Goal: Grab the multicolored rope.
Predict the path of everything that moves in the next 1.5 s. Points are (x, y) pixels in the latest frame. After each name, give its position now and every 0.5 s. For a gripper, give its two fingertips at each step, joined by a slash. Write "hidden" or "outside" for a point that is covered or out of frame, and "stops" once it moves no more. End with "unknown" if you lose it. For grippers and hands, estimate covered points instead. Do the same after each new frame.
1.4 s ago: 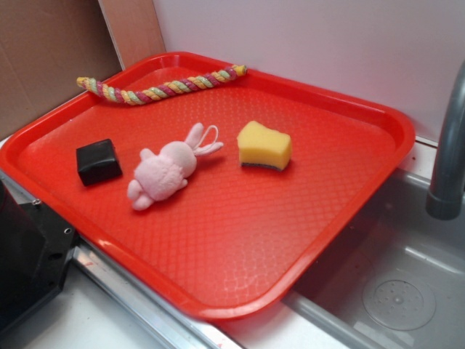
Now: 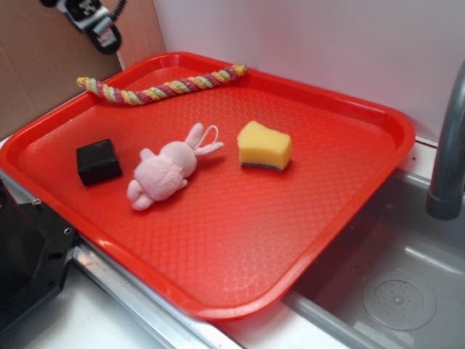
robot's right gripper: (95, 32)/(113, 44) (145, 54)/(161, 69) (161, 84)/(175, 100) (169, 90)/(176, 101)

